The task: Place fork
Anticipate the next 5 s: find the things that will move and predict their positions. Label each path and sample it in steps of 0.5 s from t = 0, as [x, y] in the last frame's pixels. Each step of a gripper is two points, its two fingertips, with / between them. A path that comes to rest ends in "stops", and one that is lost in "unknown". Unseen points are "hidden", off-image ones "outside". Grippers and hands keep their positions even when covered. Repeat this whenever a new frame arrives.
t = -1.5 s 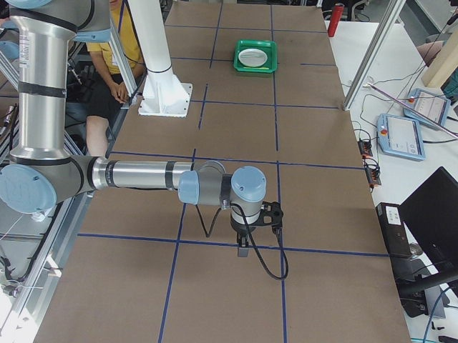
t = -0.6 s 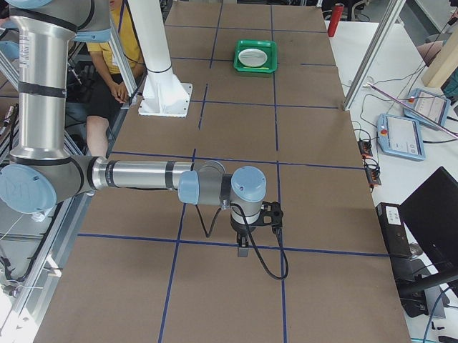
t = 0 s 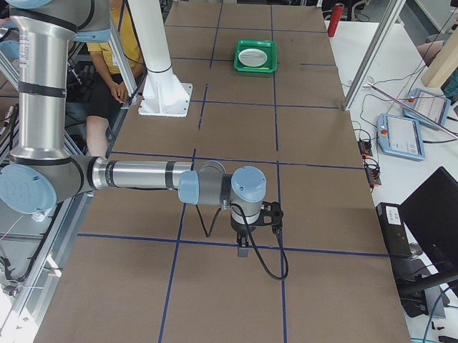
pale green plastic fork: [253, 56] [253, 56] [253, 56] [253, 56] [253, 56] [253, 56] [253, 56] [253, 52] [253, 47] stops
right gripper: outside outside [254, 32]/[254, 29] [255, 46]/[255, 43] [255, 55]/[255, 52] [254, 56]/[254, 54] [253, 58]/[253, 55] [253, 53]/[253, 51] [253, 48]/[253, 46] stops

